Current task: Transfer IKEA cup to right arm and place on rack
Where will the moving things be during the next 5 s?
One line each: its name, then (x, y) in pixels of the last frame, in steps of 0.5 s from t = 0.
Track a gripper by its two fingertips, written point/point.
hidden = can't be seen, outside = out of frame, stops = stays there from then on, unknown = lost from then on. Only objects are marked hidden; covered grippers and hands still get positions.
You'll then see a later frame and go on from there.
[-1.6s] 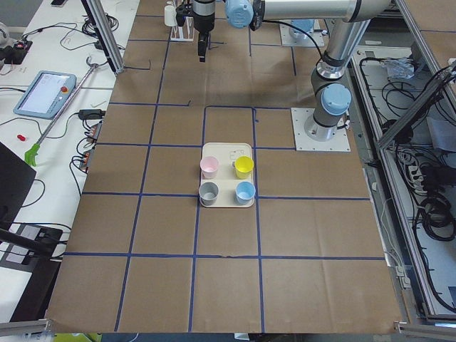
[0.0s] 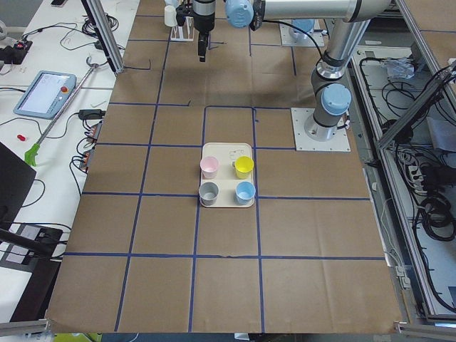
robot's right gripper: outside outside outside outside outside outside outside (203, 2)/outside outside outside outside

